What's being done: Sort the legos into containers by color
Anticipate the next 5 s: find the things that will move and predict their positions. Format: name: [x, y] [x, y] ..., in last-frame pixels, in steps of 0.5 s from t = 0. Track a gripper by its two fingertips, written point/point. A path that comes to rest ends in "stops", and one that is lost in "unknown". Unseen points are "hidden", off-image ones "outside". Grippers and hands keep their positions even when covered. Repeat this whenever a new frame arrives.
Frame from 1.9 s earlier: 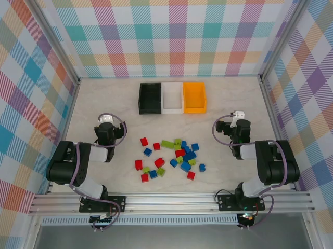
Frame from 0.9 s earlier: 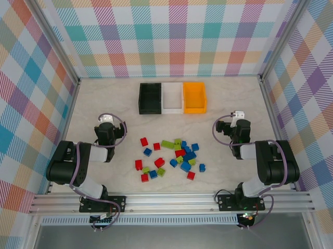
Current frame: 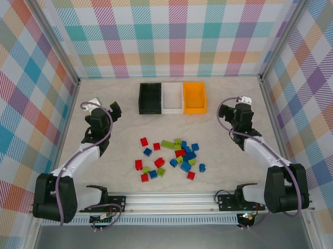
black bin: [150, 99] [150, 99] [150, 99] [150, 99] [150, 99] [150, 99] [150, 99] [150, 99] [150, 99] [149, 99] [150, 108]
white bin: [172, 98] [172, 98] [172, 98] [172, 98] [172, 98] [172, 98] [172, 98] [172, 98] [172, 98] [172, 99] [173, 108]
orange bin: [195, 98] [195, 98] [195, 98] [195, 98] [195, 98] [195, 98] [195, 98] [195, 98] [195, 98] [194, 99] [196, 107]
small blue brick: [202, 168] [202, 168] [202, 168] [202, 168] [202, 168] [198, 146] [194, 118] [193, 100] hidden hidden hidden
robot's left gripper: [95, 112]/[112, 104] [106, 121]/[119, 108] [124, 133]/[138, 123] [124, 137]/[138, 126] [125, 138]/[139, 127] [124, 136]/[138, 125] [124, 123]/[137, 114] [127, 114]/[140, 105] [125, 124]/[139, 114] [123, 125]/[137, 115] [123, 126]/[137, 116]
robot's right gripper: [225, 106]/[244, 111] [205, 132]/[220, 138] [202, 158]/[214, 159] [198, 168]/[209, 168] [200, 167]/[205, 167] [197, 133]/[201, 133] [192, 101]/[195, 101] [185, 96]/[196, 98] [181, 91]/[189, 92] [180, 98]/[183, 98] [181, 107]/[185, 107]

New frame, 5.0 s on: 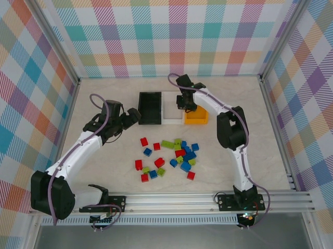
small red brick: [191, 176] [191, 176] [191, 176] [191, 176] [191, 176] hidden hidden hidden hidden [170, 114] [170, 114]
robot's left gripper: [123, 126]/[137, 116] [122, 126]/[136, 116] [121, 126]/[136, 116] [120, 132]/[135, 122] [120, 134]/[135, 124] [120, 134]/[135, 124] [120, 134]/[135, 124] [119, 141]/[135, 131] [124, 147]/[138, 139] [131, 160]/[145, 157] [135, 164]/[139, 163]
robot's right gripper: [181, 107]/[185, 107] [178, 110]/[186, 111] [175, 120]/[187, 119] [185, 171]/[197, 167] [186, 178]/[197, 174] [186, 178]/[193, 174] [179, 160]/[186, 158] [170, 111]/[177, 110] [167, 111]/[178, 110] [175, 126]/[186, 125] [178, 127]/[189, 126]

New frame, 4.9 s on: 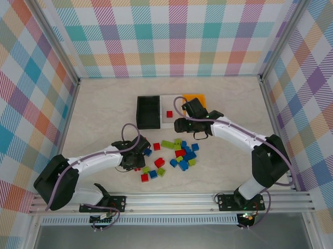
larger red brick: [137, 166] hidden hidden hidden [173, 119] stops
small blue brick: [173, 163] [173, 163] [173, 163] [173, 163] hidden [173, 163] hidden hidden hidden [191, 118] hidden
larger blue brick: [183, 165] [183, 165] [183, 165] [183, 165] [183, 165] [183, 165] [186, 170] stops
small green brick: [180, 159] [180, 159] [180, 159] [180, 159] hidden hidden [183, 165] stops
robot's left gripper: [133, 165]/[140, 163] [146, 138]/[152, 137] [170, 109]/[174, 108] [164, 108]/[179, 105] [138, 130]/[156, 126] [123, 142]/[142, 137] [122, 143]/[141, 138] [122, 143]/[141, 138] [123, 145]/[142, 139] [129, 147]/[146, 143] [141, 152]/[153, 152]
robot's right gripper: [178, 127]/[188, 126] [182, 129]/[193, 129] [188, 136]/[200, 136] [189, 135]/[201, 135] [175, 158]/[183, 155] [166, 160]/[172, 156] [171, 166]/[176, 163] [174, 151]/[177, 149] [190, 115]/[194, 115] [187, 111]/[196, 112] [188, 121]/[198, 122]

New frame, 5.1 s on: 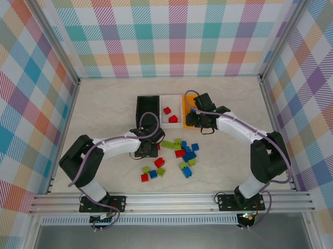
robot's left gripper: [142, 153]/[153, 153] [145, 151]/[152, 152] [154, 139]/[161, 140] [188, 107]/[194, 107] [189, 107]/[202, 107] [166, 111]/[185, 109] [110, 143]/[128, 134] [107, 147]/[125, 137] [106, 148]/[123, 138] [107, 148]/[124, 138] [109, 149]/[127, 139]
robot's right gripper: [189, 121]/[198, 122] [189, 118]/[199, 119] [197, 120]/[207, 121] [206, 126]/[216, 128] [206, 129]/[217, 131] [194, 134]/[204, 135] [150, 148]/[160, 144] [147, 142]/[156, 138] [151, 150]/[160, 145] [153, 150]/[159, 146] [155, 140]/[162, 137]

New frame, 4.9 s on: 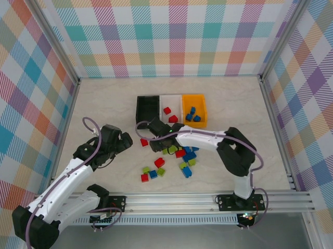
small red brick: [144, 142] [144, 142] [144, 142] [144, 142] hidden hidden hidden [172, 112] [175, 112] stops
robot's left gripper: [109, 149]/[126, 139] [112, 148]/[129, 139] [115, 149]/[133, 141] [131, 145]/[146, 141] [137, 143]/[148, 141] [141, 142]/[147, 141] [161, 117]/[167, 116] [168, 109]/[174, 109] [161, 109]/[179, 107] [138, 133]/[157, 129] [132, 138]/[151, 133]
robot's right gripper: [155, 145]/[161, 142] [166, 109]/[172, 108] [164, 107]/[174, 105] [175, 124]/[186, 123] [179, 124]/[190, 124] [181, 124]/[192, 124] [190, 126]/[201, 126] [191, 130]/[203, 130] [188, 140]/[200, 139] [182, 171]/[192, 167] [185, 173]/[190, 171]

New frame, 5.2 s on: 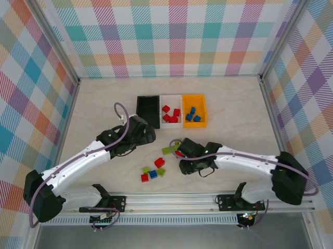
small green brick: [146, 170] [146, 170] [146, 170] hidden hidden hidden hidden hidden hidden hidden [153, 106]
small blue brick: [153, 174] [153, 174] [153, 174] [157, 182] [161, 191] [164, 194] [165, 191] [165, 191] [165, 191] hidden hidden
robot's left gripper: [131, 137]/[150, 133] [129, 138]/[148, 134] [127, 143]/[147, 139] [139, 164]/[153, 165] [139, 169]/[149, 170] [135, 168]/[147, 169] [140, 166]/[146, 166] [138, 124]/[143, 123] [146, 108]/[151, 107] [140, 106]/[158, 102] [115, 113]/[135, 105]
robot's right gripper: [184, 168]/[189, 166] [192, 114]/[197, 115] [187, 108]/[198, 109] [190, 117]/[201, 118] [191, 119]/[202, 120] [192, 119]/[202, 120] [192, 120]/[203, 121] [193, 120]/[204, 121] [188, 129]/[199, 128] [174, 176]/[183, 169] [159, 196]/[167, 184]

